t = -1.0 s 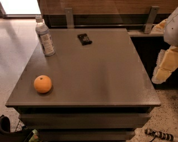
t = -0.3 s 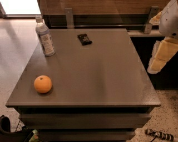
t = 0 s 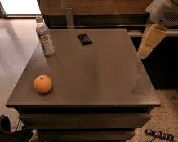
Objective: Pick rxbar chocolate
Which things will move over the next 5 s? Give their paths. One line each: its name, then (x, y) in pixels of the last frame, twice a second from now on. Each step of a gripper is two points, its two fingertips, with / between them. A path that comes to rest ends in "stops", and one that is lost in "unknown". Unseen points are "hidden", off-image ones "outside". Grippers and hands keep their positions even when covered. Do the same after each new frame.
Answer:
robot gripper: (141, 57)/(147, 10) (126, 43)/(142, 5) (112, 33)/(135, 5) (104, 29)/(128, 7) (98, 29)/(122, 10) (93, 31)/(117, 13) (88, 34)/(111, 17) (81, 37)/(103, 22) (78, 39)/(98, 25) (77, 40)/(97, 27) (77, 42)/(96, 29)

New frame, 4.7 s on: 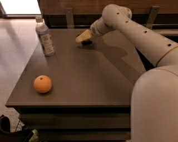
black rxbar chocolate bar: (85, 39) (85, 39) (85, 39) (85, 39) (86, 39) (87, 38) (87, 38) (87, 38) (87, 38) (87, 34) (88, 23)
robot gripper: (77, 40)/(96, 27) (76, 42)/(95, 30) (76, 44)/(94, 32) (77, 44)/(93, 33) (80, 42)/(91, 34) (84, 40)/(89, 35) (85, 39)/(88, 36) (85, 39)/(88, 36) (85, 39)/(88, 36) (85, 35)/(88, 32) (86, 25)/(89, 21)

